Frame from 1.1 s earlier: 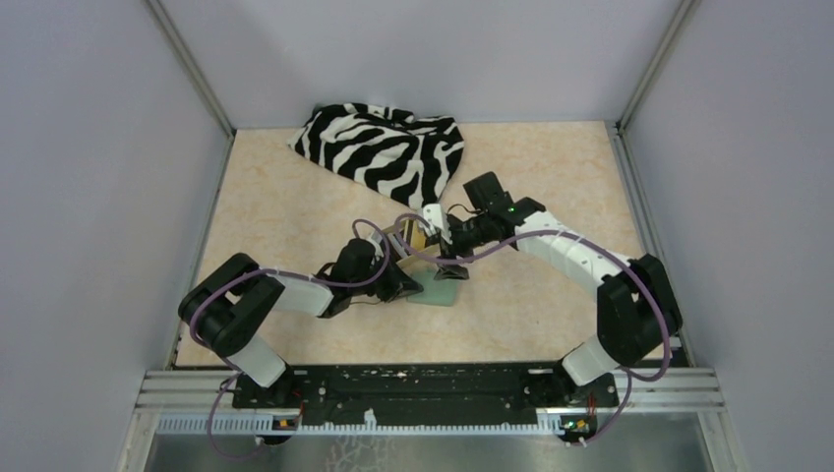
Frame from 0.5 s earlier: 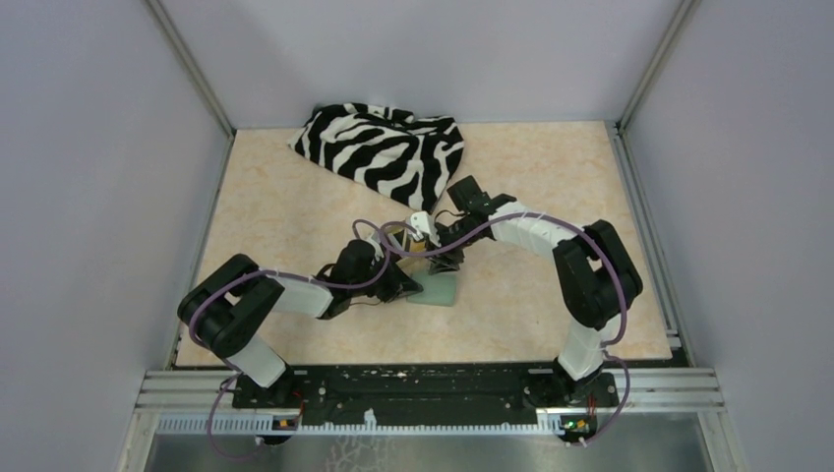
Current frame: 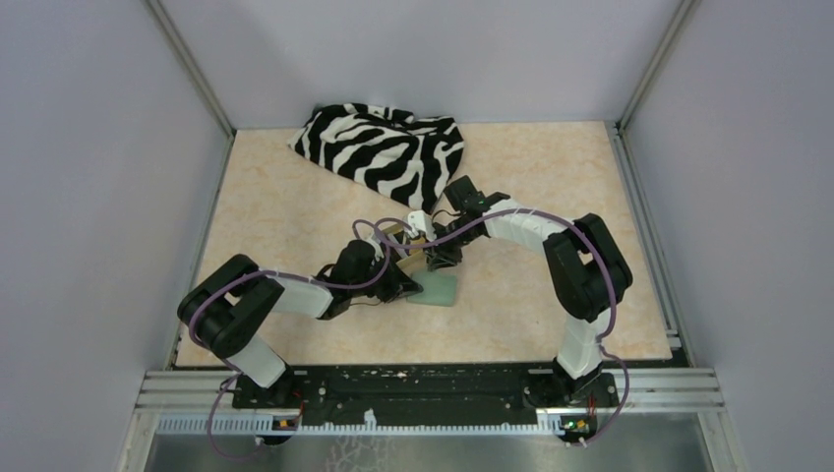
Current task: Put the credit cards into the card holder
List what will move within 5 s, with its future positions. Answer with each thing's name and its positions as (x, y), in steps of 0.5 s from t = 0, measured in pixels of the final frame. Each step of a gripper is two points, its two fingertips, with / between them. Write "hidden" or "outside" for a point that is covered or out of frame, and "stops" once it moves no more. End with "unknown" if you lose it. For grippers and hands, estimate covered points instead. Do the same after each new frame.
robot's right gripper: (428, 269)/(427, 264) (429, 269)/(429, 264) (430, 269)/(430, 266) (431, 268)/(431, 268) (435, 274)/(435, 274) (435, 282)/(435, 282) (435, 283)/(435, 283) (435, 284)/(435, 284) (435, 284)/(435, 284) (434, 285)/(434, 285) (433, 291)/(433, 291)

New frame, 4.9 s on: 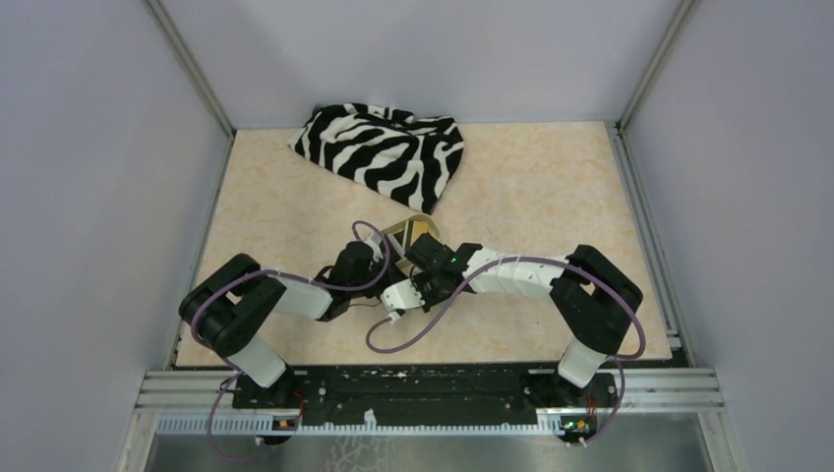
robot's left gripper: (421, 288)/(421, 288) (417, 287)/(417, 287) (380, 250)/(401, 256) (350, 221)/(376, 233) (343, 231)/(369, 243) stops
robot's right gripper: (434, 290)/(434, 290) (443, 302)/(437, 278) (484, 234)/(504, 201) (506, 184)/(538, 166) (511, 174)/(545, 164) stops

